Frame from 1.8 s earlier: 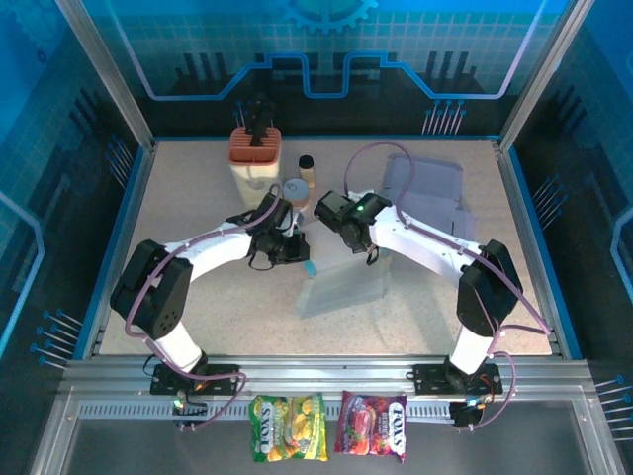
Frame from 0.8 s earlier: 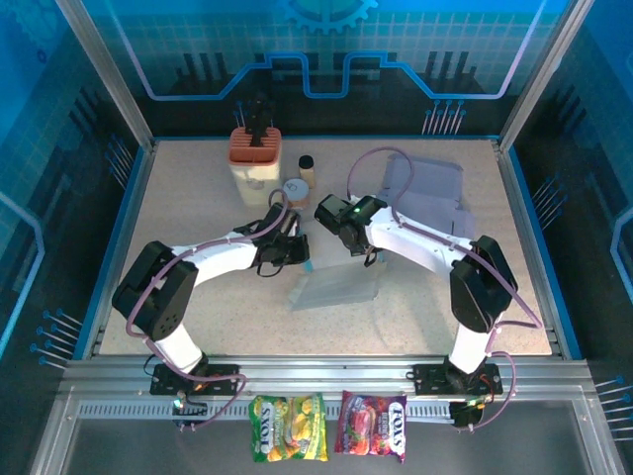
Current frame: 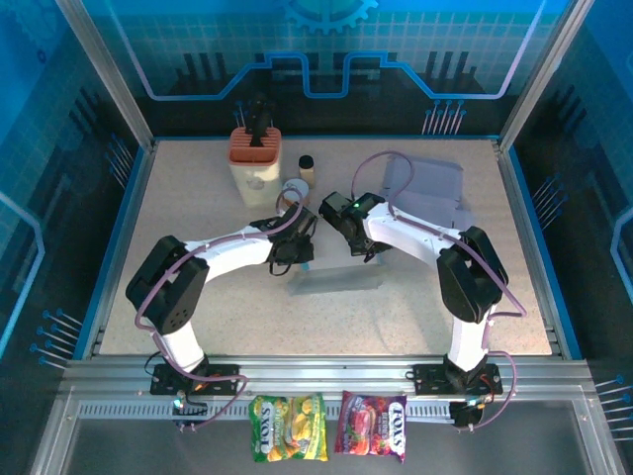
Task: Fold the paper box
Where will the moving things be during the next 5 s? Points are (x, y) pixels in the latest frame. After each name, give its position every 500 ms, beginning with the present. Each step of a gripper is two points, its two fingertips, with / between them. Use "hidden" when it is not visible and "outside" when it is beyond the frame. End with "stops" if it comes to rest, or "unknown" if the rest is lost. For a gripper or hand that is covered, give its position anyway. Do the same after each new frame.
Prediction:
blue paper box: (339, 258) (338, 256) (335, 258) (335, 257) (338, 256) (340, 259) (342, 261) (342, 262) (343, 264) (343, 269) (343, 272)
robot's left gripper: (299, 254)/(303, 253) (300, 246)/(302, 246) (296, 254)/(296, 254) (284, 251)/(295, 250) (289, 242)/(301, 241) (292, 248)/(302, 247) (293, 248)/(307, 248) (296, 263)/(306, 262) (308, 261)/(308, 261) (304, 261)/(304, 261) (301, 264)/(302, 264)

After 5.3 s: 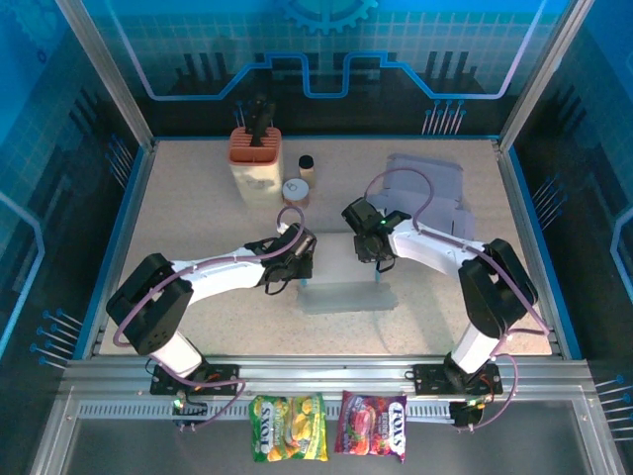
robot's left gripper: (301, 265)/(302, 265) (302, 266)/(302, 266) (301, 266)/(302, 266) (300, 266)/(300, 266) (292, 260)/(309, 260) (266, 216)/(285, 209) (270, 279)/(281, 274) (294, 270)/(304, 265) (298, 264)/(308, 259) (298, 265)/(309, 260) (288, 262)/(302, 256)
robot's right gripper: (370, 252)/(380, 250) (376, 254)/(380, 254) (379, 252)/(379, 252) (378, 253)/(378, 252) (381, 256)/(382, 256) (391, 282)/(392, 282) (372, 304)/(372, 305) (350, 264)/(365, 281) (312, 251)/(333, 253) (307, 253)/(321, 253) (317, 243)/(318, 243)

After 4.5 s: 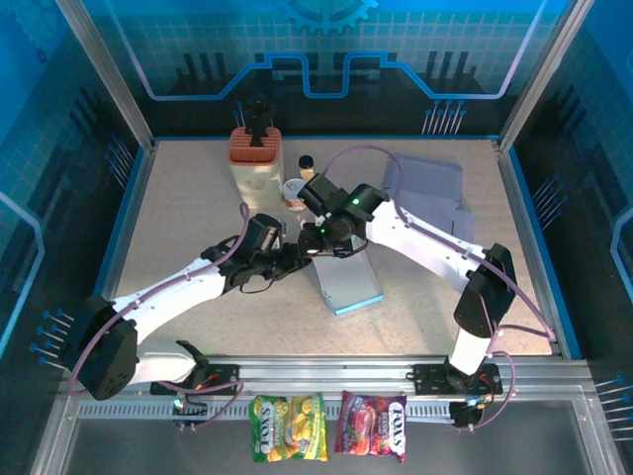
blue paper box: (339, 267) (341, 268) (343, 268) (342, 264) (341, 259) (340, 256) (339, 256) (337, 251) (331, 246) (322, 242) (322, 247)
robot's left gripper: (298, 265)/(309, 260) (289, 262)/(302, 257) (268, 272)/(282, 269) (265, 280)/(280, 278) (275, 263)/(293, 263) (280, 246)/(297, 246) (290, 244)/(299, 245) (295, 242)/(295, 242) (288, 220)/(288, 220) (283, 221)/(283, 221) (286, 229)/(286, 229)
robot's right gripper: (307, 253)/(321, 253) (317, 244)/(318, 244) (343, 222)/(343, 223) (342, 215)/(349, 229) (399, 194)/(416, 199) (376, 222)/(391, 218) (370, 222)/(376, 219) (371, 219)/(372, 219) (364, 210)/(365, 209) (353, 217)/(354, 217) (356, 227)/(357, 227)

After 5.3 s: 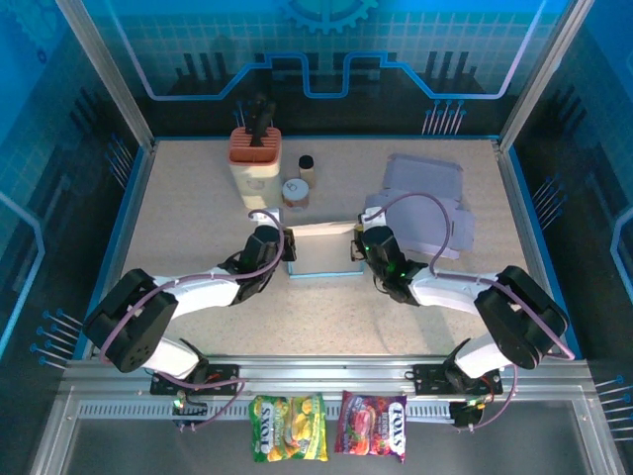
blue paper box: (325, 249) (331, 256) (336, 260) (335, 260) (336, 259) (334, 260) (331, 259) (328, 251) (325, 258) (324, 260) (320, 262)
robot's left gripper: (289, 232)/(290, 232) (295, 236)/(296, 236) (299, 235)/(299, 235) (298, 235)/(298, 235) (299, 232)/(300, 232) (300, 231)/(300, 231) (300, 231)/(300, 231) (299, 218)/(299, 218) (296, 232)/(296, 232) (294, 258)/(303, 257) (279, 283)/(297, 278)
robot's right gripper: (360, 229)/(361, 229) (353, 241)/(370, 239) (345, 242)/(375, 243) (384, 207)/(403, 222) (372, 227)/(385, 240) (368, 238)/(378, 247) (364, 240)/(372, 249) (361, 232)/(368, 240) (357, 247)/(363, 252) (354, 261)/(361, 264) (353, 270)/(359, 272)

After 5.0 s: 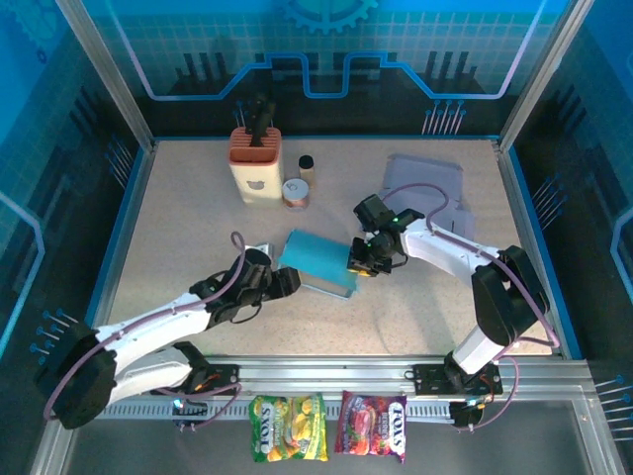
robot's left gripper: (279, 282)/(297, 278) (257, 307)/(277, 298) (263, 265)/(281, 255) (278, 265)/(290, 260) (276, 277)/(285, 273) (279, 276)/(282, 275) (280, 277)/(283, 276) (287, 282)/(288, 281) (284, 282)/(285, 282) (283, 282)/(283, 282) (291, 269)/(307, 278)
robot's right gripper: (353, 270)/(359, 272) (350, 272)/(361, 275) (349, 275)/(364, 278) (348, 277)/(361, 280) (347, 278)/(359, 281) (346, 279)/(354, 281) (347, 280)/(352, 281) (352, 275)/(369, 282) (343, 266)/(360, 274) (333, 258)/(342, 265) (339, 253)/(344, 260)

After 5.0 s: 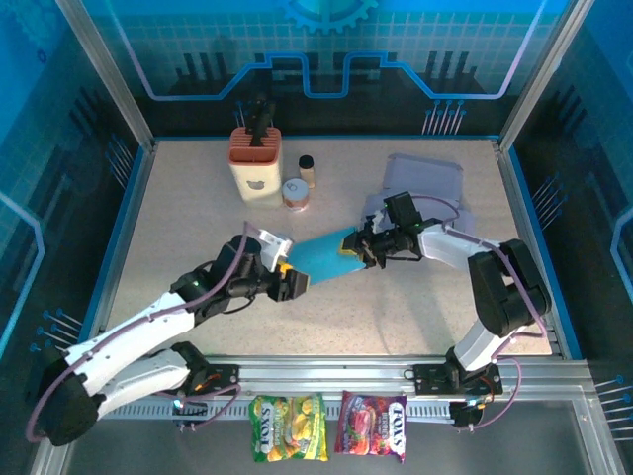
blue paper box: (322, 257) (330, 267) (334, 275) (337, 277) (339, 276) (339, 271) (337, 266) stops
robot's left gripper: (292, 269)/(308, 278) (296, 270)/(310, 295) (303, 269)/(313, 295) (311, 273)/(317, 291) (316, 277)/(320, 290) (316, 273)/(323, 293) (314, 267)/(322, 291) (314, 265)/(319, 278) stops
robot's right gripper: (340, 253)/(345, 259) (351, 258)/(355, 267) (354, 267)/(358, 277) (356, 268)/(360, 280) (365, 255)/(370, 276) (365, 255)/(368, 267) (365, 253)/(367, 263) (365, 247)/(368, 262) (385, 222)/(391, 242) (366, 260)/(378, 275) (354, 255)/(364, 269)

